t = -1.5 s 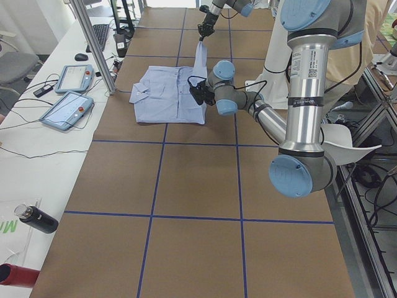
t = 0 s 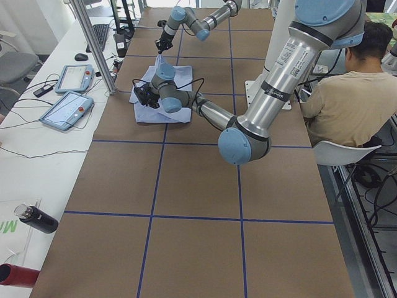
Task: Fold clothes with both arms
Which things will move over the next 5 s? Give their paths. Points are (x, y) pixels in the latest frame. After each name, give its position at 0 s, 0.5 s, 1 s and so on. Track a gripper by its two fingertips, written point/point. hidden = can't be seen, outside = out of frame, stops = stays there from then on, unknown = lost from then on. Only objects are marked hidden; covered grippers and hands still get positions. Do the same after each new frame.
robot's left gripper: (147, 105)/(147, 105) (139, 112)/(139, 112) (136, 113)/(136, 112) (136, 116)/(135, 114) (137, 118)/(134, 112) (137, 113)/(134, 107) stops
robot's right gripper: (160, 54)/(160, 54) (156, 60)/(157, 60) (155, 62)/(155, 62) (154, 62)/(155, 62) (150, 60)/(155, 60) (154, 59)/(161, 59) (177, 64)/(184, 64) (185, 67)/(192, 67) (187, 68)/(194, 68) (189, 68)/(191, 68) (191, 65)/(191, 65)

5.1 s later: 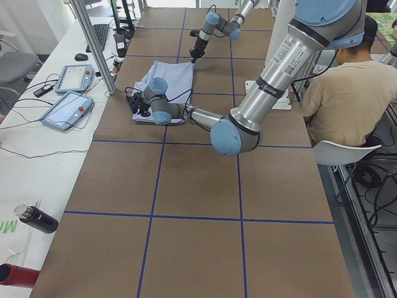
light blue shirt: (165, 92) (180, 87) (196, 82) (203, 80) (203, 80) (202, 80) (202, 80) (200, 82) (196, 85) (192, 87) (187, 90)
robot's left gripper: (139, 114)/(136, 108) (146, 103)/(143, 96) (167, 95)/(165, 87) (186, 104)/(183, 96) (194, 110)/(190, 102) (197, 112)/(193, 105) (198, 113)/(194, 106) (195, 109)/(195, 109) (176, 109)/(176, 109) (146, 106)/(146, 105) (140, 103)/(138, 98)
robot's right gripper: (193, 63)/(193, 63) (219, 59)/(219, 59) (248, 65)/(250, 64) (239, 58)/(245, 56) (227, 55)/(234, 54) (226, 56)/(233, 55) (225, 56)/(233, 55) (225, 55)/(233, 54) (225, 56)/(233, 55) (224, 58)/(232, 57) (221, 63)/(228, 62)

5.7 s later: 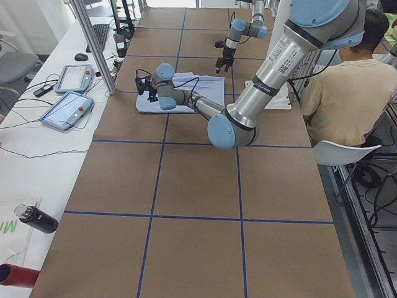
robot's left gripper: (149, 100)/(146, 90) (149, 100)/(147, 90) (149, 100)/(147, 90) (149, 102)/(147, 92) (150, 102)/(147, 92) (151, 100)/(149, 90) (182, 100)/(178, 90) (214, 106)/(210, 97) (224, 111)/(219, 102) stops
robot's right gripper: (217, 74)/(225, 73) (217, 81)/(225, 79) (214, 81)/(221, 80) (214, 82)/(220, 80) (217, 80)/(217, 80) (217, 79)/(217, 79) stops

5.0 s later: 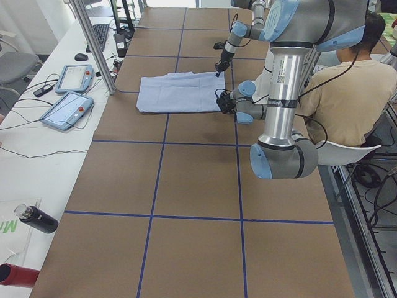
light blue shirt: (181, 93) (181, 93) (181, 93) (181, 93) (182, 92) (184, 91) (181, 92) (176, 92) (170, 92) (163, 91) (156, 91)
robot's left gripper: (226, 111)/(221, 103) (227, 112)/(223, 104) (226, 111)/(224, 106) (225, 107)/(225, 107) (226, 98)/(226, 98) (226, 80)/(226, 80) (203, 84)/(203, 83) (179, 87)/(179, 87) (164, 94)/(164, 93) (157, 101)/(157, 101) (151, 101)/(151, 100)
robot's right gripper: (217, 77)/(217, 77) (217, 77)/(217, 77) (217, 77)/(217, 77) (217, 77)/(217, 77) (218, 73)/(218, 73) (219, 64)/(219, 64) (198, 64)/(198, 64) (178, 66)/(178, 66) (164, 71)/(164, 71) (156, 74)/(156, 73) (149, 74)/(149, 74)

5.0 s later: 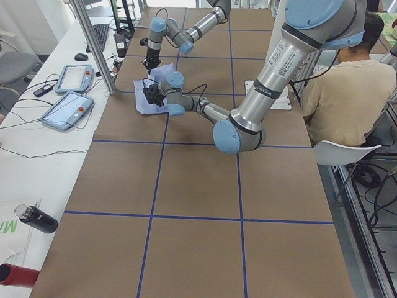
light blue shirt: (156, 91) (151, 92) (147, 92) stops
robot's left gripper: (151, 101)/(151, 101) (145, 99)/(145, 98) (139, 96)/(139, 96) (137, 98)/(137, 97) (136, 102)/(132, 93) (139, 104)/(136, 94) (140, 121)/(142, 110) (131, 158)/(138, 147) (122, 188)/(133, 174) (132, 197)/(145, 177) (148, 194)/(160, 174)
robot's right gripper: (149, 74)/(150, 74) (141, 71)/(142, 71) (138, 69)/(139, 69) (136, 69)/(137, 69) (127, 67)/(138, 67) (129, 64)/(141, 63) (141, 45)/(149, 42) (156, 24)/(161, 20) (178, 13)/(180, 9) (197, 10)/(197, 6) (198, 10)/(198, 6)

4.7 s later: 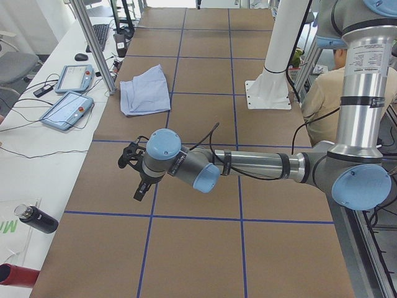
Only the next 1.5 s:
robot's left gripper: (140, 195)/(152, 175) (149, 190)/(161, 171) (156, 191)/(168, 172) (164, 198)/(175, 178)

